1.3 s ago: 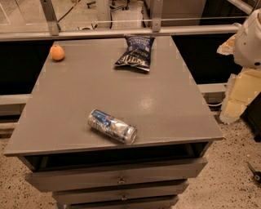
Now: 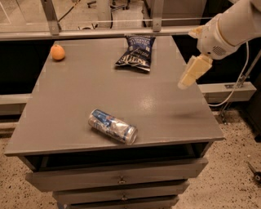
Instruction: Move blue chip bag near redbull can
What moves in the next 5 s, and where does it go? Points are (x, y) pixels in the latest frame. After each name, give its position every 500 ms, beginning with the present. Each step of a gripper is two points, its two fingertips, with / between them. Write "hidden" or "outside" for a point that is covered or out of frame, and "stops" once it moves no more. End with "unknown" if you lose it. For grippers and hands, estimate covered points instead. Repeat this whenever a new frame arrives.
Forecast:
blue chip bag: (137, 53) (137, 53) (137, 53) (137, 53) (137, 52) (136, 50) (133, 46) (131, 45) (131, 55) (134, 68) (137, 81)
white robot gripper with yellow fingers: (181, 86)/(190, 33) (162, 71)/(178, 28) (146, 61)/(167, 31) (139, 60)/(161, 37) (136, 58)/(153, 43) (135, 56)/(142, 50) (136, 50)/(139, 48) (136, 47)/(139, 43) (140, 56)/(142, 49) (145, 67)/(146, 57) (148, 79)/(148, 68)

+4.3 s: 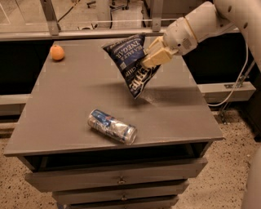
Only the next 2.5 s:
blue chip bag: (133, 64) (136, 77) (139, 90) (141, 99) (141, 101) (141, 102)
white robot gripper with yellow fingers: (144, 64)/(145, 53) (147, 75)/(147, 64) (150, 87)/(149, 75) (156, 97)/(149, 79) (167, 105)/(146, 71) (175, 111)/(144, 66)

